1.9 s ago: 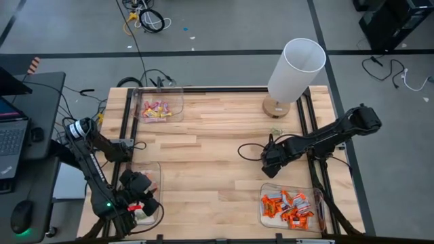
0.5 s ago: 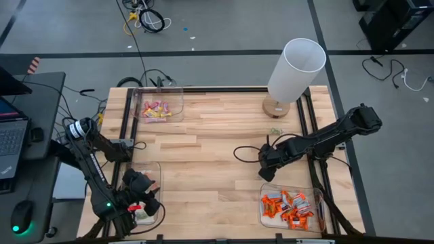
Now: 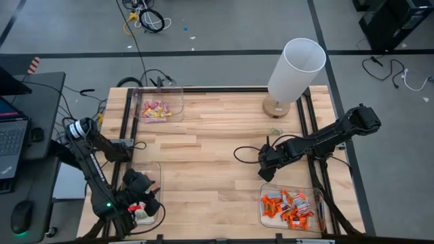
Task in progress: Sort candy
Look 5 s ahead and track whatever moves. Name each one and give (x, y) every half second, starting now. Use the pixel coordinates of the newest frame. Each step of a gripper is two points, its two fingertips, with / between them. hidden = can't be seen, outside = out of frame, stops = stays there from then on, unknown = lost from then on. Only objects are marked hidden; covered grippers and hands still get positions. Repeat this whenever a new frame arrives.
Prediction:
teal wrapped candy: hidden hidden hidden hidden hidden hidden (222, 159) (202, 164) (197, 167) (195, 169) (195, 174)
robot's left gripper: (155, 182)/(160, 188) (156, 182)/(160, 188) (156, 182)/(160, 188) (158, 183)/(162, 190) (159, 183)/(163, 189) (162, 181)/(166, 188) (175, 181)/(179, 189) (183, 171)/(188, 180) (186, 167)/(191, 176) (190, 168)/(195, 177) (193, 170)/(196, 176)
robot's right gripper: (266, 169)/(270, 164) (267, 167)/(268, 166) (262, 162)/(262, 162) (267, 170)/(269, 166) (266, 170)/(269, 165) (262, 160)/(262, 160) (223, 155)/(223, 155) (203, 162)/(203, 162) (201, 164)/(201, 164) (199, 165)/(199, 165) (199, 170)/(199, 170)

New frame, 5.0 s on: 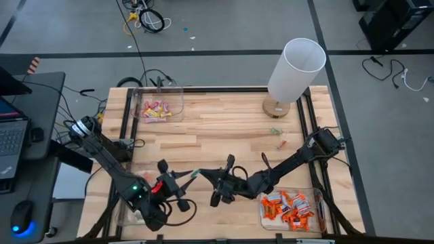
teal wrapped candy: (195, 174) (194, 184) (161, 205) hidden hidden hidden hidden hidden hidden hidden hidden
robot's left gripper: (193, 170)/(196, 176) (192, 186)/(192, 186) (159, 210)/(159, 210) (134, 207)/(134, 207) (133, 211)/(133, 211) (131, 212)/(131, 212) (128, 210)/(133, 214) (144, 209)/(148, 214) (168, 189)/(170, 196) (170, 184)/(173, 191) (172, 181)/(175, 188)
robot's right gripper: (199, 170)/(199, 170) (209, 167)/(212, 163) (208, 161)/(212, 156) (211, 141)/(214, 137) (212, 132)/(216, 128) (212, 133)/(216, 130) (218, 134)/(222, 130) (235, 124)/(239, 121) (246, 111)/(250, 107) (274, 108)/(277, 105) (262, 135)/(262, 132)

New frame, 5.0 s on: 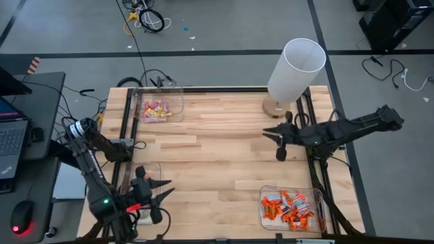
robot's right gripper: (262, 135)/(262, 132) (279, 134)/(280, 133) (284, 142)/(286, 139) (280, 145)/(286, 141) (280, 148)/(285, 144) (282, 146)/(282, 146) (273, 145)/(273, 145) (260, 153)/(260, 153) (266, 157)/(267, 152) (267, 156)/(269, 151) (266, 152)/(266, 152)

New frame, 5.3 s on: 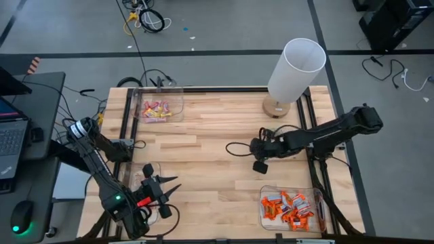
orange candy in clear wrapper: hidden (225, 174) (221, 190) (221, 203) (219, 203) (207, 205) (182, 197) hidden hidden hidden hidden
robot's left gripper: (178, 177)/(181, 184) (190, 184)/(192, 191) (206, 188)/(207, 194) (219, 193)/(218, 201) (221, 198)/(220, 205) (212, 206)/(212, 207) (179, 202)/(180, 203) (149, 198)/(149, 199) (137, 195)/(140, 198) (135, 192)/(141, 199) (153, 190)/(159, 197)
robot's right gripper: (254, 152)/(254, 152) (230, 171)/(230, 171) (223, 193)/(223, 193) (226, 205)/(226, 205) (224, 203)/(224, 203) (225, 196)/(222, 194) (221, 182)/(219, 179) (220, 184)/(218, 181) (219, 183)/(218, 180) (218, 176)/(217, 174) (233, 157)/(233, 154)

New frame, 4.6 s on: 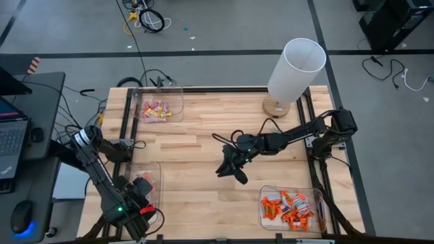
light green wrapped candy: (276, 131) hidden hidden hidden hidden hidden hidden (242, 157) (228, 183) (213, 197) (212, 196)
robot's left gripper: (134, 192)/(141, 199) (158, 190)/(163, 198) (166, 185)/(170, 194) (166, 185)/(171, 194) (167, 185)/(172, 194) (168, 184)/(173, 193) (169, 183)/(174, 192) (181, 185)/(185, 195) (195, 178)/(199, 188) (207, 191)/(208, 203) (209, 192)/(210, 203)
robot's right gripper: (218, 176)/(217, 173) (242, 148)/(243, 145) (276, 128)/(279, 126) (277, 133)/(280, 128) (277, 136)/(281, 130) (277, 137)/(279, 134) (273, 139)/(273, 139) (242, 160)/(242, 160) (227, 188)/(227, 188) (213, 197)/(213, 197) (212, 196)/(212, 196)

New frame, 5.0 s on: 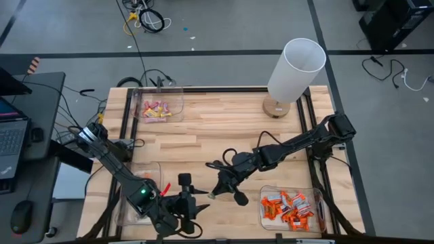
light green wrapped candy: (212, 196) (212, 195) (207, 200) (185, 205) hidden hidden hidden hidden hidden hidden hidden
robot's left gripper: (209, 192)/(210, 203) (211, 192)/(211, 197) (207, 199)/(207, 200) (186, 206)/(186, 206) (155, 199)/(155, 199) (135, 203)/(135, 203) (140, 210)/(140, 211) (137, 209)/(140, 213) (142, 209)/(146, 214) (163, 202)/(166, 208) (169, 197)/(171, 204)
robot's right gripper: (212, 196)/(212, 196) (212, 195)/(212, 195) (215, 191)/(214, 188) (217, 185)/(216, 180) (216, 185)/(215, 180) (216, 185)/(214, 180) (216, 185)/(214, 180) (217, 185)/(215, 180) (223, 178)/(222, 173) (251, 152)/(251, 147) (263, 149)/(265, 144)

